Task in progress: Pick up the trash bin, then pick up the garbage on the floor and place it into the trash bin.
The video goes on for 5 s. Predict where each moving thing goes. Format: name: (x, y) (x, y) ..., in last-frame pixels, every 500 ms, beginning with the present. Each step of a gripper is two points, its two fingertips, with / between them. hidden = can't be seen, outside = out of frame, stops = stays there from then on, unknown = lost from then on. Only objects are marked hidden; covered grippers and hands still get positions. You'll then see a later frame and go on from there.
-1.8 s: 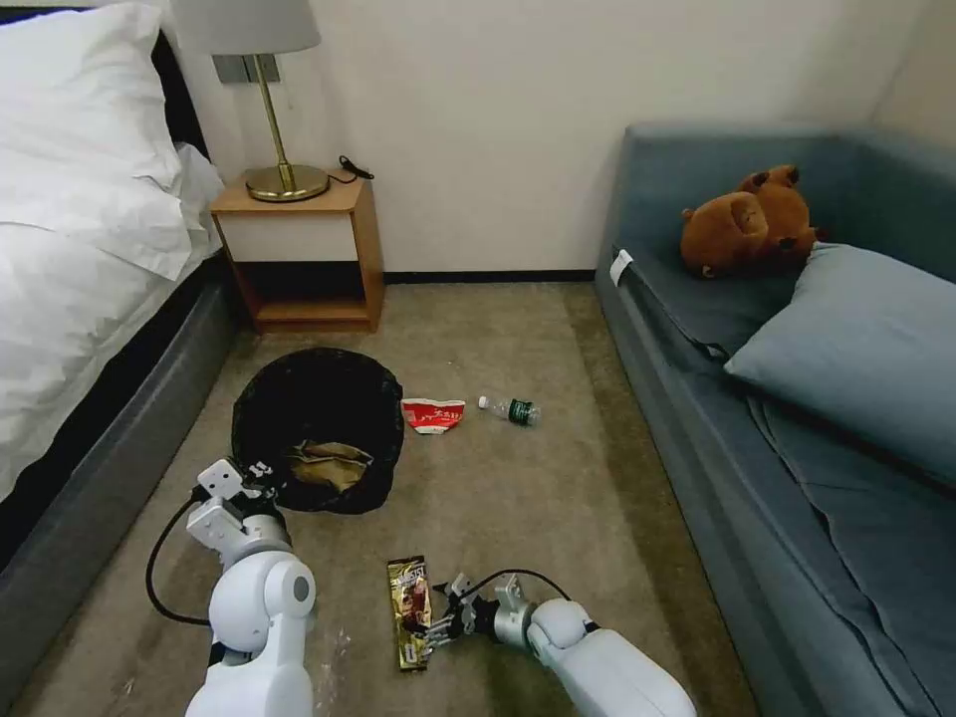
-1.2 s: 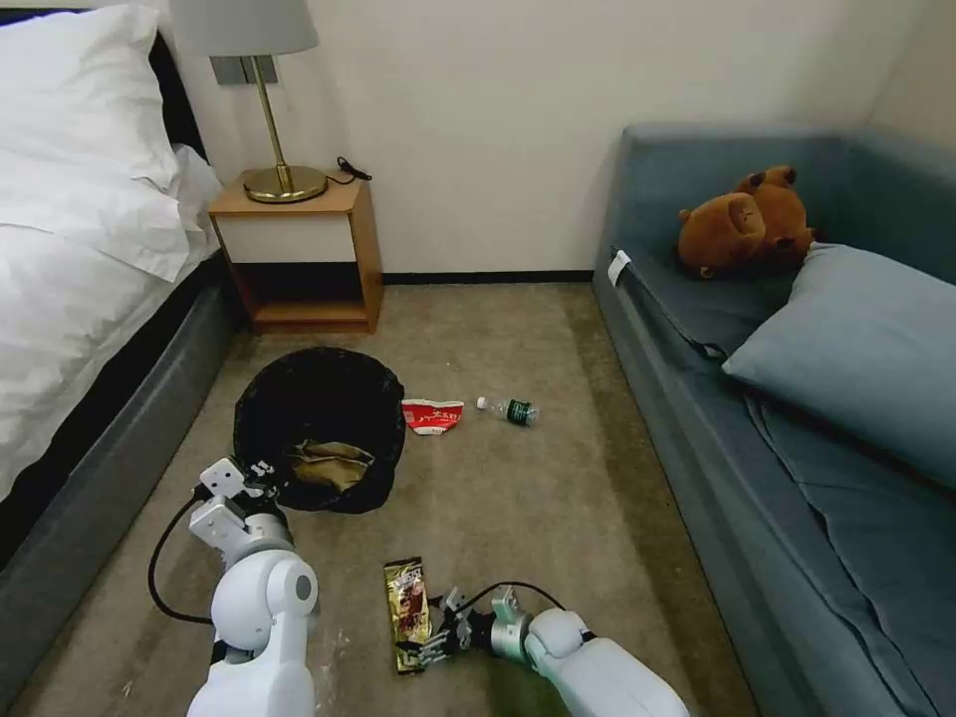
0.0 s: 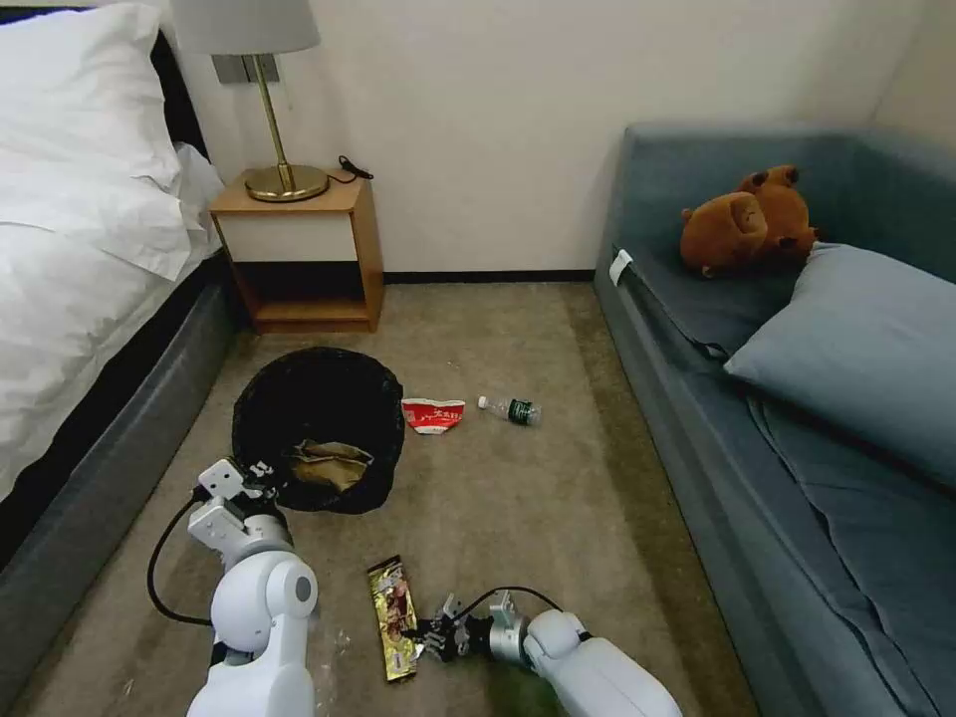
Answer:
black lined trash bin: (318, 430) (318, 429) (316, 431) (313, 433) (311, 435) (318, 438) (325, 441) (330, 444) stops
gold snack wrapper: (394, 618) (395, 610) (417, 559) (451, 477) (487, 390) (432, 380) (377, 371) (333, 369) (334, 400) (336, 431) (336, 445)
crumpled brown paper: (330, 463) (329, 463) (327, 465) (326, 467) (324, 469) (331, 472) (337, 474) (342, 477) stops
robot's left gripper: (250, 459)/(251, 458) (250, 458)/(251, 457) (248, 461)/(249, 460) (241, 463)/(242, 462) (244, 466)/(245, 465) (256, 465)/(258, 464) (258, 467)/(259, 466) (267, 470)/(268, 469) (269, 473)/(270, 472) stops
robot's right gripper: (409, 629)/(406, 635) (411, 621)/(411, 622) (429, 570)/(429, 571) (470, 490)/(470, 490) (494, 413)/(494, 413) (474, 353)/(474, 353) (402, 344)/(402, 344) (343, 393)/(343, 393) (343, 440)/(342, 440) (359, 422)/(334, 444) (403, 359)/(351, 392)

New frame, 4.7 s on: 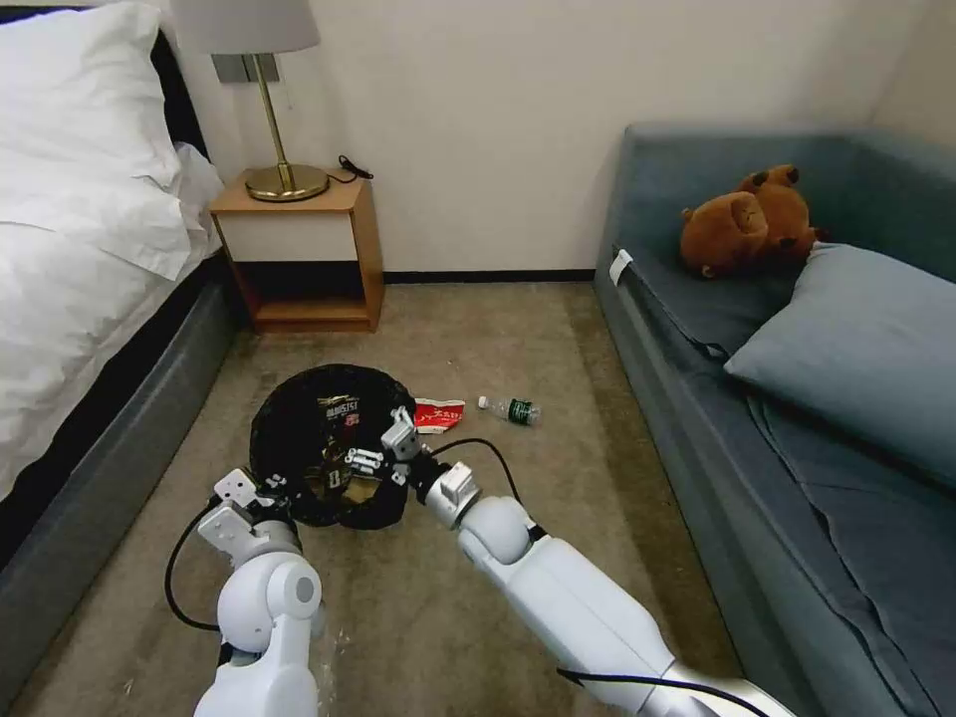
black lined trash bin: (333, 445) (330, 449) (328, 453) (325, 456) (325, 459) (323, 460) (322, 461) stops
clear plastic bottle with green label: (511, 409) (511, 409) (511, 409) (511, 409) (511, 409) (511, 413) (512, 420) (512, 427) (514, 443) (516, 461) (518, 479)
flattened red and white paper cup: (432, 415) (432, 415) (432, 415) (432, 415) (432, 415) (431, 419) (431, 426) (430, 433) (429, 449) (428, 468) (427, 486)
crumpled brown paper: (344, 481) (341, 483) (339, 485) (337, 488) (336, 490) (335, 491) (334, 491) stops
robot's left gripper: (268, 475)/(269, 474) (266, 481)/(267, 480) (249, 471)/(250, 470) (255, 461)/(256, 461) (254, 469)/(256, 468) (252, 471)/(253, 470) (251, 472)/(252, 471) (253, 473)/(254, 472) (247, 475)/(249, 474) stops
robot's right gripper: (368, 402)/(331, 435) (459, 337)/(403, 361) (589, 358)/(528, 368) (627, 411)/(565, 417) (622, 435)/(564, 440) (616, 433)/(560, 439) stops

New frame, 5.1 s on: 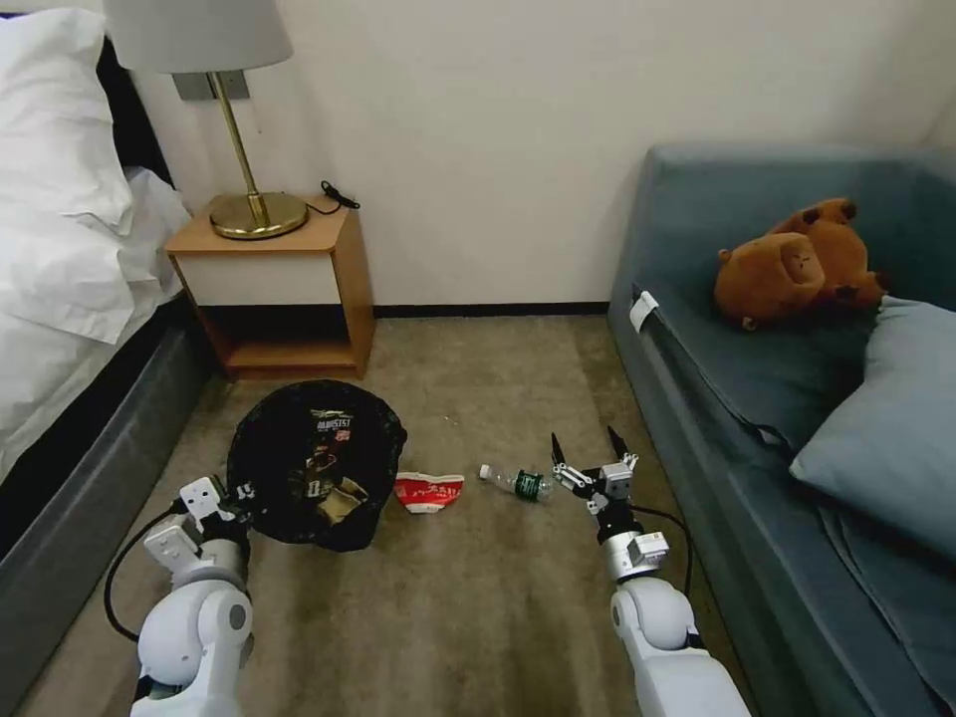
clear plastic bottle with green label: (518, 482) (523, 509) (526, 540) (529, 566) stops
flattened red and white paper cup: (427, 490) (427, 519) (424, 551) (421, 578) stops
robot's right gripper: (608, 431)/(554, 439) (609, 432)/(554, 440) (613, 432)/(559, 439) (617, 429)/(562, 441) (584, 413)/(539, 449) (541, 459)/(523, 515) (521, 500)/(520, 554) (533, 523)/(532, 573) (534, 550)/(536, 602) (541, 547)/(538, 597) (539, 562)/(536, 592)

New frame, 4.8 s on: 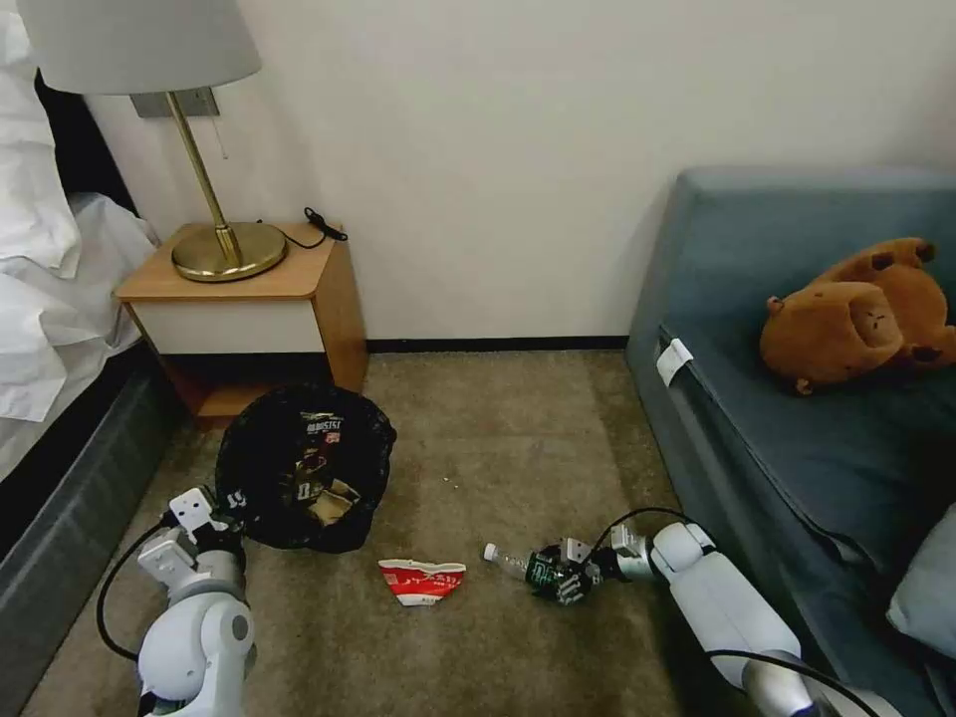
black lined trash bin: (305, 468) (302, 466) (304, 466) (307, 470) (310, 470) (313, 469) (317, 467) (322, 464) stops
gold snack wrapper: (317, 459) (314, 456) (315, 456) (318, 459) (322, 460) (325, 459) (329, 458) (333, 455) (337, 453) (341, 455) (345, 463)
clear plastic bottle with green label: (530, 569) (530, 573) (534, 572) (526, 497) (500, 427) (438, 375) (366, 373) (351, 418) (336, 463) (327, 491) (327, 494)
crumpled brown paper: (321, 497) (319, 496) (321, 496) (324, 500) (327, 500) (330, 499) (334, 496) (339, 493) (344, 490) stops
robot's left gripper: (234, 485)/(235, 484) (231, 485)/(232, 484) (234, 482)/(235, 482) (235, 488)/(236, 487) (241, 489)/(243, 488) (245, 488)/(246, 488) (249, 486)/(250, 485) (259, 481)/(260, 481) stops
robot's right gripper: (542, 553)/(539, 595) (539, 572)/(537, 588) (542, 572)/(541, 584) (535, 524)/(532, 534) (516, 425)/(508, 431) (440, 375)/(429, 382) (347, 374)/(335, 384) (324, 418)/(314, 428) (347, 426)/(322, 453) (360, 415)/(316, 461) (399, 338)/(350, 376)

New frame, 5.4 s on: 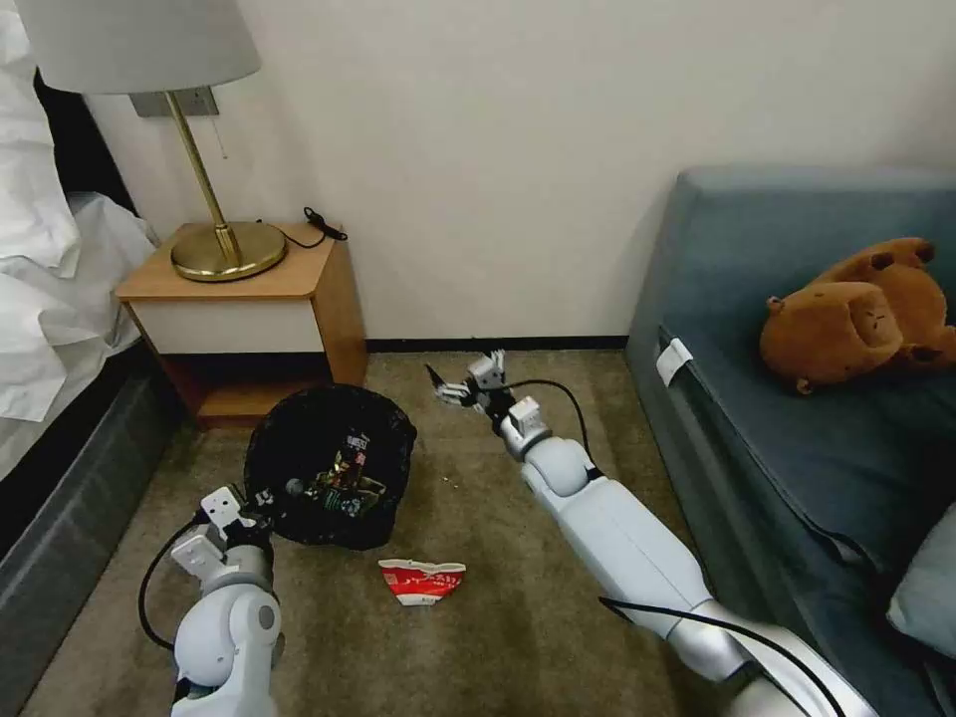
gold snack wrapper: (348, 470) (344, 469) (341, 470) (341, 472) (341, 470) (341, 465) (340, 463) stops
flattened red and white paper cup: (421, 581) (421, 581) (421, 581) (421, 581) (421, 581) (421, 581) (420, 587) (417, 585) (419, 566) (432, 522) (450, 453)
robot's right gripper: (468, 336)/(422, 364) (486, 399)/(451, 433) (447, 489)/(435, 540) (438, 526)/(430, 579) (449, 532)/(440, 583) (445, 552)/(439, 602) (438, 572)/(436, 594) (436, 581)/(436, 581) (436, 558)/(436, 558) (448, 531)/(448, 532) (460, 469)/(460, 469)

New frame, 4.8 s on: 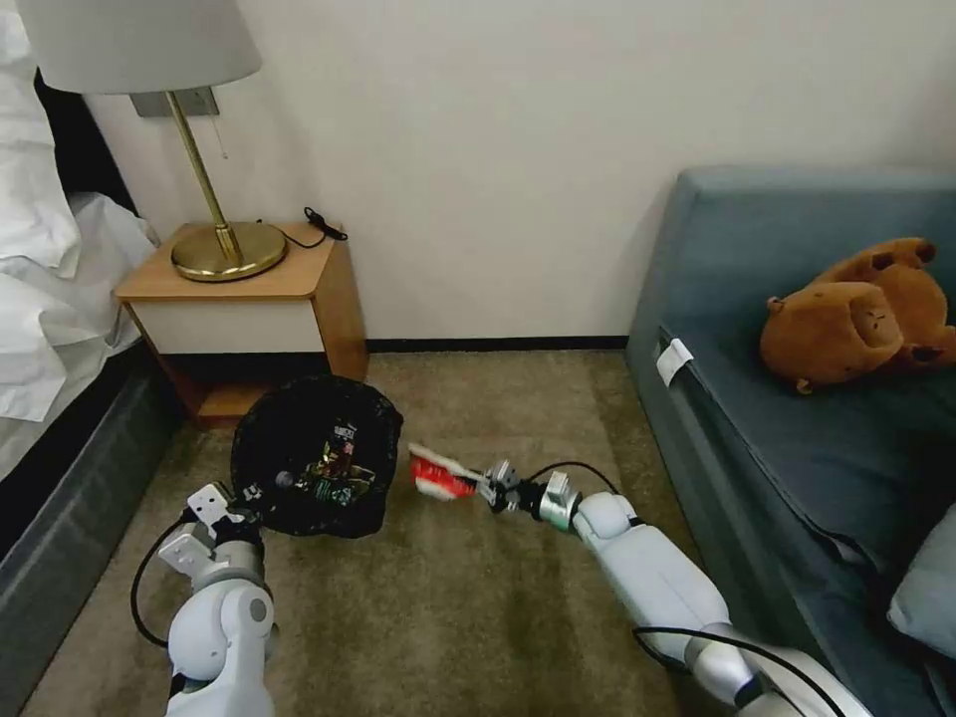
black lined trash bin: (317, 456) (311, 457) (313, 458) (315, 459) (319, 459) (324, 460) (327, 460) (325, 461) (324, 464) (323, 469) (327, 477)
gold snack wrapper: (336, 457) (332, 459) (333, 459) (335, 460) (339, 461) (343, 461) (346, 462) (342, 462) (340, 467) (339, 471) (345, 478)
flattened red and white paper cup: (442, 475) (462, 420) (396, 380) (330, 341) (337, 391) (344, 442) (349, 482) (345, 482) (346, 485) (344, 490) (347, 497)
robot's right gripper: (456, 495)/(456, 495) (474, 438)/(473, 439) (483, 365)/(483, 365) (359, 350)/(359, 351) (331, 419)/(331, 419) (334, 447)/(333, 448) (345, 437)/(323, 467) (366, 393)/(323, 444) (464, 340)/(409, 366) (554, 357)/(494, 367) (597, 381)/(536, 385)

